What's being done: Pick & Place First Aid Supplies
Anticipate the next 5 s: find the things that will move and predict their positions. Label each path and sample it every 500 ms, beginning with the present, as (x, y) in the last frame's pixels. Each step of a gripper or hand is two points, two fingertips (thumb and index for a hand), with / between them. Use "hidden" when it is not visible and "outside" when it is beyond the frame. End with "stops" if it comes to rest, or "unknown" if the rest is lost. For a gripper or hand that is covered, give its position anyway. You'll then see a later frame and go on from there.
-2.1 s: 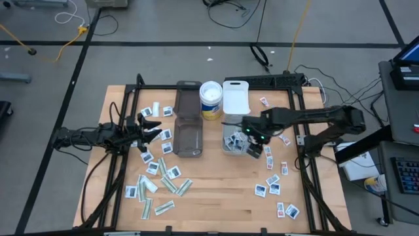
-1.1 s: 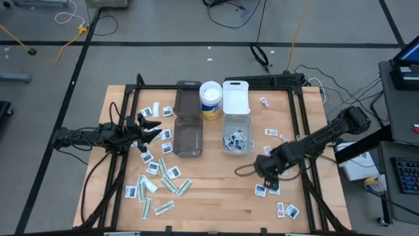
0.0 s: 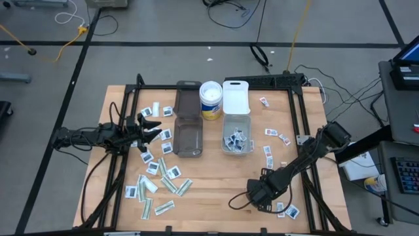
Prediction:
robot's right gripper: (259, 199)/(260, 189) (257, 193)/(257, 192) (258, 185)/(258, 185) (255, 173)/(255, 173) (243, 148)/(243, 148) (238, 133)/(238, 133) (234, 137)/(234, 137) (231, 141)/(234, 134) (234, 142)/(241, 135) (249, 161)/(256, 154) (270, 187)/(276, 178)

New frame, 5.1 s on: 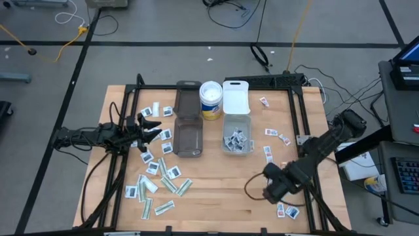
robot's right gripper: (272, 189)/(278, 181) (273, 197)/(278, 188) (272, 196)/(276, 190) (276, 196)/(276, 196) (279, 191)/(279, 190) (274, 183)/(274, 183) (257, 156)/(257, 156) (244, 132)/(244, 132) (240, 135)/(240, 135) (233, 140)/(236, 137) (236, 141)/(240, 134)

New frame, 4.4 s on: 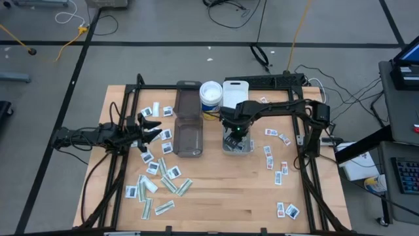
robot's right gripper: (234, 140)/(235, 138) (235, 141)/(239, 134) (247, 154)/(249, 146) (264, 177)/(266, 168) (281, 204)/(282, 194) (292, 213)/(292, 203) (287, 219)/(288, 210) (290, 220)/(291, 212) (291, 213)/(291, 212) (288, 204)/(289, 199) (289, 210)/(292, 200)

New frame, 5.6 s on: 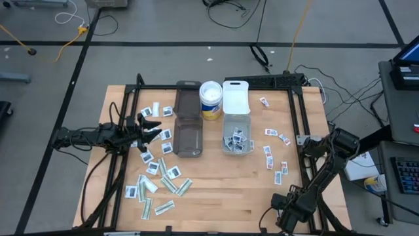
robot's right gripper: (286, 217)/(288, 208) (286, 212)/(287, 210) (287, 204)/(287, 204) (295, 205)/(295, 205) (281, 187)/(281, 187) (257, 151)/(257, 151) (245, 130)/(245, 130) (237, 138)/(237, 138) (233, 143)/(235, 139) (232, 138)/(240, 132) (244, 159)/(254, 154)

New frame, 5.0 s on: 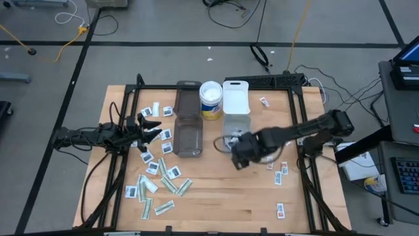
robot's right gripper: (244, 159)/(254, 154) (268, 187)/(279, 181) (284, 204)/(296, 200) (274, 214)/(285, 211) (273, 216)/(281, 214) (275, 210)/(275, 210) (271, 196)/(271, 196) (266, 171)/(266, 171) (259, 141)/(259, 141) (256, 121)/(256, 121) (248, 108)/(248, 108)

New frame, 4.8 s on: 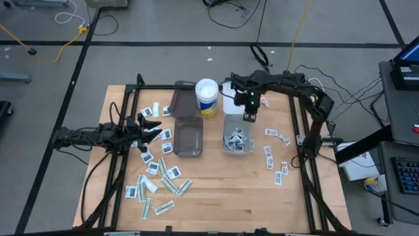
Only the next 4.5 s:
human hand: outside (253, 230)/(264, 229) (255, 229)/(267, 229) (261, 230)/(274, 229) (270, 232)/(283, 230) outside (290, 220)/(305, 221) (288, 219)/(302, 220) (288, 219)/(302, 220) (292, 220)/(307, 221)
robot's right gripper: (251, 112)/(251, 112) (243, 105)/(243, 105) (243, 107)/(243, 105) (244, 108)/(246, 100) (246, 93)/(253, 87) (255, 91)/(263, 88) (259, 93)/(267, 89) (260, 104)/(266, 100) (262, 104)/(263, 104) (266, 101)/(266, 101)

